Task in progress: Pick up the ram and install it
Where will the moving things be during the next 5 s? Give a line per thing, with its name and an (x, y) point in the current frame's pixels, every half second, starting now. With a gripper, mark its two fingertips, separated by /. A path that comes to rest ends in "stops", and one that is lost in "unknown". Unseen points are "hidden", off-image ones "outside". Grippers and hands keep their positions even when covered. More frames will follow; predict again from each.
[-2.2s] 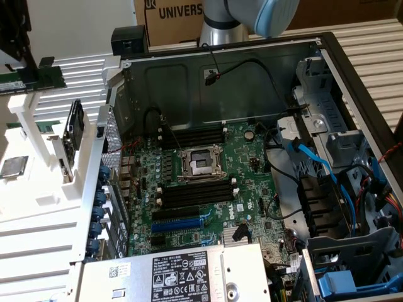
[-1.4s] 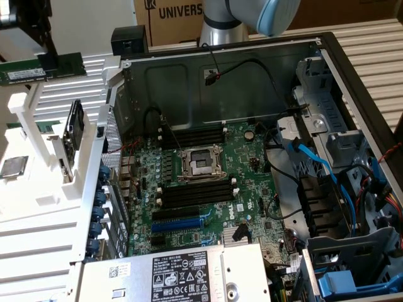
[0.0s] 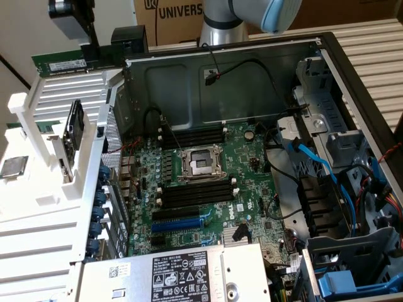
green RAM stick: (80, 60) (95, 59) (110, 58) (125, 59) (141, 60) (147, 60) (148, 60) (155, 60) (163, 60) (170, 62) (173, 73)
black robot gripper: (93, 61)/(93, 59) (108, 59)/(108, 57) (123, 58)/(123, 56) (138, 59)/(139, 57) (154, 60)/(154, 58) (160, 60)/(160, 58) (161, 60)/(161, 58) (169, 60)/(169, 58) (176, 60)/(176, 58) (183, 63)/(183, 60) (187, 74)/(187, 71)

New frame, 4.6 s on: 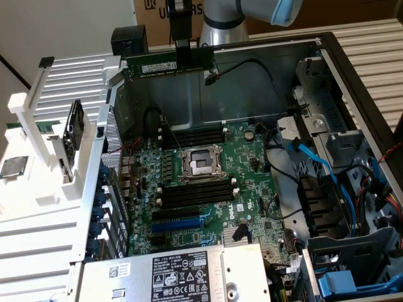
green RAM stick: (171, 63) (174, 76) (178, 90) (183, 104) (186, 112) (189, 120) (192, 127) (192, 129) (192, 131) stops
black robot gripper: (184, 64)/(184, 61) (187, 76)/(187, 74) (191, 90)/(191, 88) (195, 105)/(195, 103) (198, 113)/(198, 111) (201, 121)/(201, 119) (203, 128)/(203, 126) (203, 130)/(203, 128) (204, 132)/(204, 130) stops

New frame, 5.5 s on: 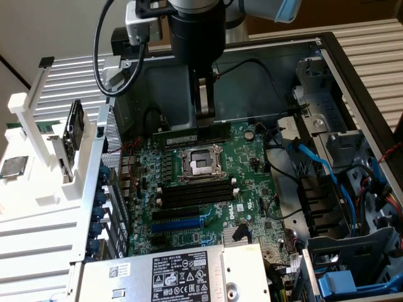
green RAM stick: (192, 137) (193, 139) (195, 143) (196, 149) (197, 155) (197, 159) (197, 164) (198, 169) (198, 172) stops
black robot gripper: (205, 137)/(205, 135) (206, 140)/(206, 138) (208, 144)/(208, 142) (209, 150)/(209, 148) (210, 156)/(210, 153) (210, 161)/(210, 158) (210, 165)/(210, 163) (210, 170)/(210, 167) (210, 173)/(210, 170) stops

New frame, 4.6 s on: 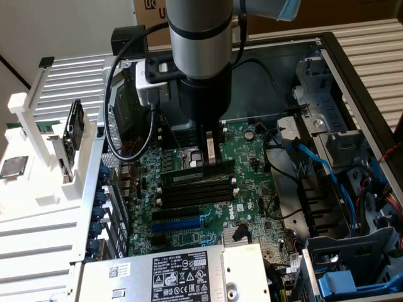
black robot gripper: (210, 174)/(210, 171) (211, 175)/(210, 172) (211, 176)/(210, 173) (211, 177)/(210, 174) (210, 177)/(210, 175) (210, 178)/(210, 176) (209, 179)/(209, 176) (210, 179)/(210, 177) (210, 180)/(210, 177) stops

